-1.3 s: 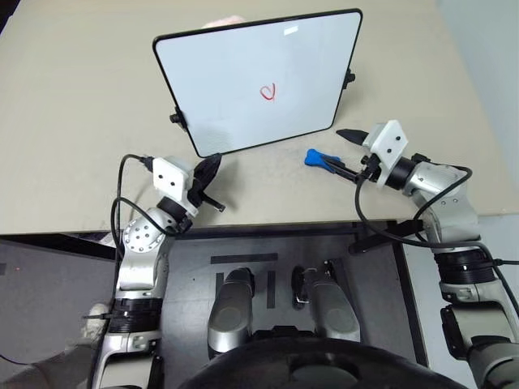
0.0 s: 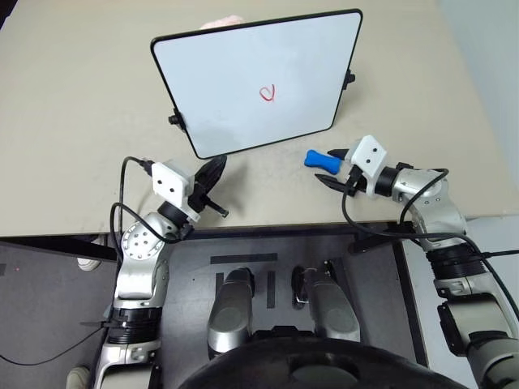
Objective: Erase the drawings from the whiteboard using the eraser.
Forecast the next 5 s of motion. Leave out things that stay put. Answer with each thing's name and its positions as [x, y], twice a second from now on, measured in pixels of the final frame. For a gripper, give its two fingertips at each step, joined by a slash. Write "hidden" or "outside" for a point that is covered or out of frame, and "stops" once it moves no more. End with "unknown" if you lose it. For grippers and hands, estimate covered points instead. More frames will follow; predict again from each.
blue bone-shaped eraser: [323, 161] [322, 161] [320, 154] [299, 119] [277, 104] [272, 86] [268, 94] [266, 98] [275, 100] [295, 142] [311, 169]
right gripper: [328, 152]/[315, 174] [325, 154]/[316, 169] [322, 150]/[315, 159] [300, 113]/[295, 122] [278, 97]/[273, 107] [272, 79]/[268, 90] [268, 87]/[265, 97] [266, 91]/[264, 102] [274, 92]/[272, 103] [294, 136]/[291, 145] [311, 161]/[307, 179]

